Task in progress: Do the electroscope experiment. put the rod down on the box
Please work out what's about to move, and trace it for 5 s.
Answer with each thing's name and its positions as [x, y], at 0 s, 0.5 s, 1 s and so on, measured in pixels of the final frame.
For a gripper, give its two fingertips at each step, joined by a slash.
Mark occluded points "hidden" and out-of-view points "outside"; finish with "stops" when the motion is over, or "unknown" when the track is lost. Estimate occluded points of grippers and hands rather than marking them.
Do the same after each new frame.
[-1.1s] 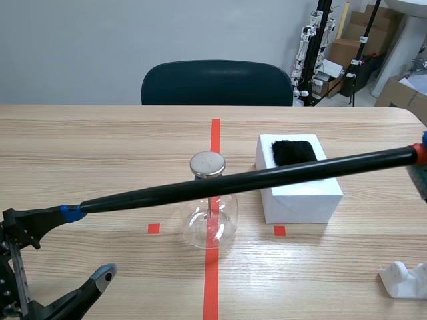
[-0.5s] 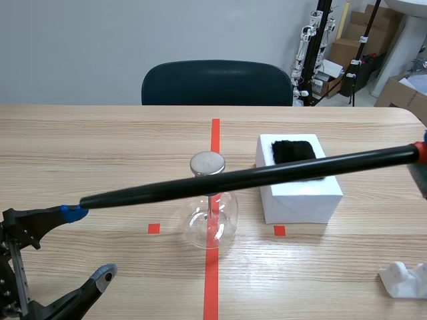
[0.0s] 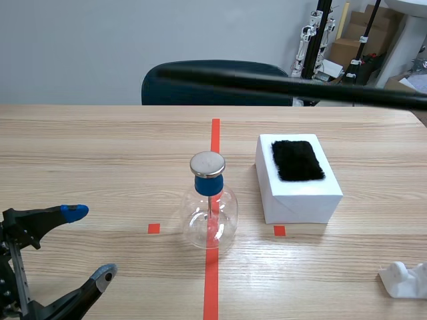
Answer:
black rod with red band: [404, 100] [412, 17] [418, 27] [401, 132] [387, 179] [380, 202] [374, 215] [370, 221] stops
robot's right gripper: outside outside outside outside [410, 211]/[417, 209] [396, 230]/[403, 229] [382, 235]/[389, 234] [376, 239]/[383, 239] [361, 236]/[393, 232] [357, 239]/[410, 230] [363, 220]/[415, 207]

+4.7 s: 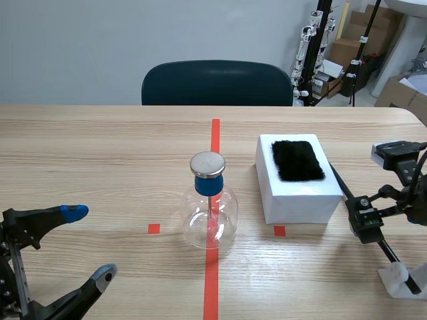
robot's right gripper: [355, 230]/[407, 222] [363, 211]/[414, 196] [381, 159]/outside [382, 145]/outside [382, 145]/outside [382, 145]/outside [381, 156]/outside stops

